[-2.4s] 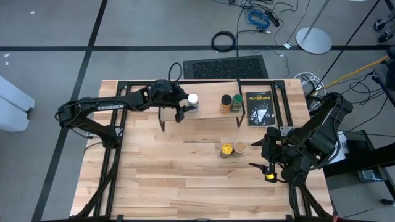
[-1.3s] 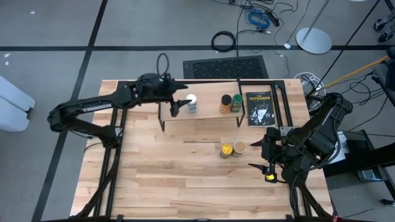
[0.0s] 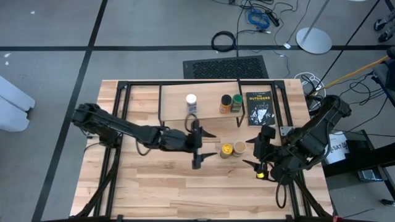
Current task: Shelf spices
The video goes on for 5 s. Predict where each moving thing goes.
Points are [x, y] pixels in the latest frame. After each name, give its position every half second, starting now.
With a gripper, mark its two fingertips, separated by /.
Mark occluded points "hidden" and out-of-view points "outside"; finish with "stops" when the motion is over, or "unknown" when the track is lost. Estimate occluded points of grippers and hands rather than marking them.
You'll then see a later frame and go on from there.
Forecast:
yellow-capped spice jar: [226, 151] [226, 151] [226, 151] [226, 151] [226, 151] [221, 152] [212, 153] [209, 154] stops
robot's left gripper: [216, 136]/[217, 153] [212, 135]/[213, 151] [202, 135]/[203, 152] [200, 139]/[201, 156] [200, 139]/[201, 156] [199, 137]/[201, 153] [197, 143]/[200, 157] [201, 142]/[204, 159] [207, 145]/[210, 162] [208, 142]/[212, 159] [210, 144]/[212, 158]
robot's right gripper: [244, 159]/[246, 142] [233, 160]/[236, 145] [226, 157]/[227, 143] [226, 155]/[226, 141] [227, 157]/[227, 146] [225, 158]/[225, 149] [216, 157]/[215, 147] [213, 157]/[212, 147] stops

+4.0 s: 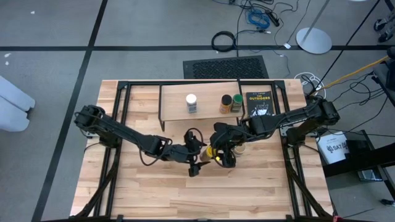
yellow-capped spice jar: [208, 154] [208, 153] [207, 153] [207, 152] [207, 152] [207, 152] [207, 152] [207, 152] [207, 152] [207, 152] [203, 144]
robot's left gripper: [207, 145]/[210, 162] [208, 142]/[212, 159] [210, 144]/[212, 158] [210, 147]/[212, 157] [210, 147]/[212, 157] [210, 147]/[212, 157] [210, 146]/[212, 156] [210, 146]/[212, 155] [210, 145]/[212, 155] [210, 146]/[212, 156] [206, 139]/[207, 150]
robot's right gripper: [212, 157]/[210, 147] [211, 157]/[210, 147] [211, 157]/[210, 147] [211, 157]/[210, 147] [211, 157]/[210, 147] [211, 157]/[210, 147] [211, 157]/[209, 147] [211, 156]/[209, 146] [211, 155]/[209, 144] [212, 153]/[210, 136] [231, 143]/[232, 124]

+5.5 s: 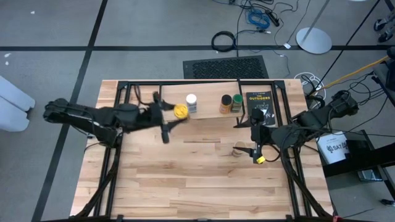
yellow-capped spice jar: [180, 113] [179, 98] [181, 96] [183, 101] [183, 101] [183, 101] [184, 102] stops
robot's left gripper: [185, 107]/[188, 118] [178, 89]/[183, 99] [182, 89]/[185, 98] [184, 94]/[187, 103] [184, 95]/[187, 103] [183, 95]/[187, 103] [184, 98]/[187, 105] [185, 98]/[188, 107] [183, 95]/[187, 107] [171, 86]/[178, 100] [169, 91]/[175, 105]
robot's right gripper: [234, 147]/[234, 128] [233, 147]/[234, 128] [235, 147]/[236, 128] [236, 148]/[236, 129] [236, 148]/[236, 130] [236, 148]/[236, 130] [236, 148]/[236, 130] [236, 148]/[236, 130] [239, 156]/[238, 139] [241, 154]/[240, 138] [242, 156]/[239, 141]

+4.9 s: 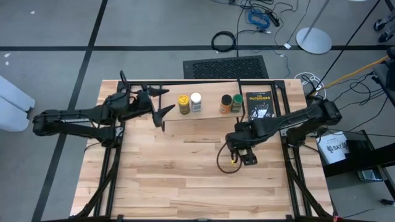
tan-lidded spice jar: [240, 154] [241, 168] [242, 171] [239, 171] hidden hidden hidden hidden [197, 134] stops
robot's left gripper: [169, 90]/[175, 105] [170, 92]/[175, 108] [171, 97]/[176, 113] [171, 96]/[175, 111] [171, 97]/[175, 113] [171, 98]/[175, 114] [175, 101]/[178, 116] [178, 110]/[179, 126] [185, 121]/[188, 139] [192, 131]/[193, 149] [198, 128]/[200, 144]
robot's right gripper: [242, 156]/[238, 141] [241, 158]/[239, 143] [240, 165]/[244, 150] [237, 166]/[249, 158] [233, 170]/[245, 163] [232, 169]/[240, 163] [219, 160]/[227, 153] [195, 141]/[200, 131] [191, 138]/[194, 128] [189, 138]/[191, 127] [189, 139]/[190, 127]

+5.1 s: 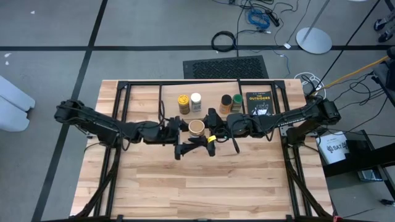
tan-lidded spice jar: [197, 133] [197, 133] [197, 134] [197, 135] [197, 136] [196, 141] [188, 131] [175, 112] [167, 100] stops
robot's left gripper: [199, 128]/[200, 144] [200, 127]/[201, 142] [200, 131]/[200, 143] [201, 132]/[200, 144] [201, 134]/[199, 147] [201, 137]/[198, 149] [196, 136]/[193, 149] [170, 103]/[173, 116] [166, 97]/[171, 108] stops
robot's right gripper: [189, 138]/[190, 127] [189, 139]/[190, 127] [189, 139]/[190, 127] [189, 142]/[190, 127] [191, 139]/[193, 122] [200, 133]/[202, 115] [211, 123]/[214, 105] [218, 128]/[221, 109] [220, 136]/[222, 117] stops

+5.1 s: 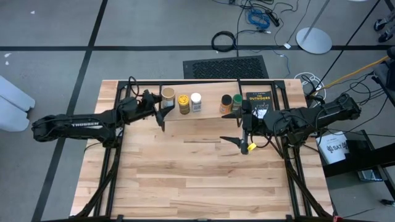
robot's left gripper: [169, 97]/[174, 106] [174, 99]/[179, 109] [174, 99]/[179, 109] [174, 100]/[180, 111] [173, 97]/[180, 109] [166, 89]/[172, 101] [151, 91]/[154, 103] [146, 103]/[145, 107] [143, 118]/[143, 118] [138, 124]/[138, 124] [145, 125]/[145, 126]
robot's right gripper: [220, 136]/[222, 118] [220, 136]/[222, 117] [220, 136]/[222, 117] [220, 136]/[222, 117] [220, 136]/[222, 118] [220, 136]/[222, 118] [228, 132]/[229, 117] [235, 128]/[236, 122] [246, 122]/[246, 122] [245, 134]/[245, 134] [242, 141]/[242, 141]

